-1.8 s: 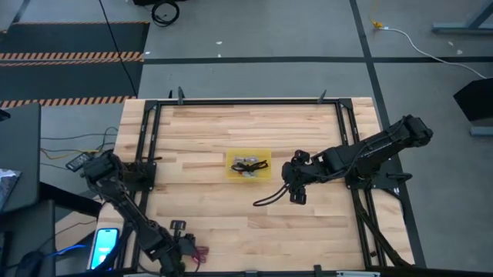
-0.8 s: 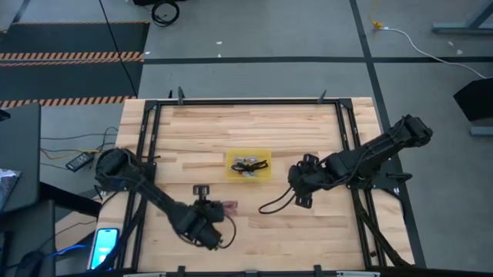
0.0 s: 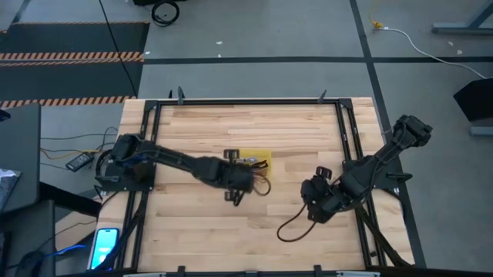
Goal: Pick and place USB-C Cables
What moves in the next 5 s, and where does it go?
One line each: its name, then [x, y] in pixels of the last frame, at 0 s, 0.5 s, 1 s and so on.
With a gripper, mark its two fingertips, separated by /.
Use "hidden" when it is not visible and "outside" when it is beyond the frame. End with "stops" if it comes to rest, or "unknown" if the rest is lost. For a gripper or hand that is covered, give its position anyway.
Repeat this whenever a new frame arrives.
red coiled cable: [246, 172] [254, 158] [254, 162] [253, 163] [253, 164] [252, 165] [251, 165] stops
robot's left gripper: [240, 173]/[240, 174] [248, 156]/[248, 157] [246, 162]/[247, 163] [246, 163]/[247, 166] [246, 162]/[246, 168] [252, 158]/[252, 164] [237, 154]/[237, 159] [238, 159]/[238, 162] [246, 158]/[246, 159] [246, 161]/[246, 162] [245, 165]/[245, 166]

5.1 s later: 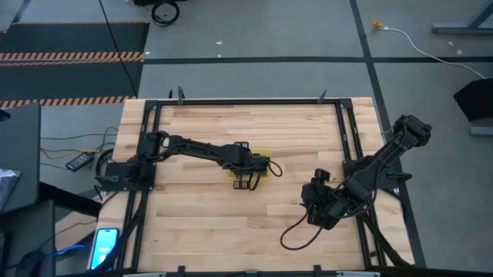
robot's left gripper: [245, 165]/[245, 166] [244, 156]/[244, 158] [219, 151]/[219, 152] [212, 153]/[212, 153] [211, 157]/[211, 157] [213, 157]/[213, 157] [215, 163]/[215, 163] [221, 162]/[221, 162] [226, 165]/[226, 165] stops
robot's right gripper: [301, 204]/[304, 189] [298, 197]/[301, 183] [297, 175]/[301, 166] [297, 162]/[297, 161] [282, 156]/[282, 155] [285, 160]/[285, 160] [278, 168]/[278, 168] [271, 169]/[271, 169] stops

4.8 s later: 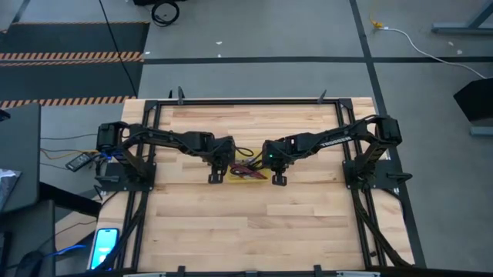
robot's left gripper: [227, 168]/[227, 168] [227, 167]/[227, 167] [226, 167]/[226, 169] [226, 167]/[226, 168] [226, 167]/[226, 168] [226, 167]/[226, 168] [224, 167]/[224, 168] [219, 160]/[219, 161] [224, 154]/[224, 154] [212, 149]/[212, 149] [211, 153]/[211, 154]
robot's right gripper: [270, 170]/[270, 170] [270, 170]/[270, 169] [270, 169]/[270, 169] [271, 169]/[271, 169] [271, 170]/[271, 170] [271, 170]/[271, 170] [273, 170]/[273, 169] [280, 165]/[280, 165] [286, 163]/[286, 162] [292, 161]/[292, 160] [296, 165]/[296, 164]

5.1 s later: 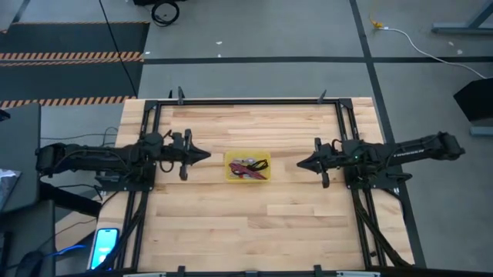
robot's left gripper: [211, 154]/[211, 154] [206, 158]/[206, 158] [201, 159]/[201, 160] [196, 159]/[196, 159] [195, 158]/[195, 158] [194, 157]/[194, 157] [195, 164]/[195, 165] stops

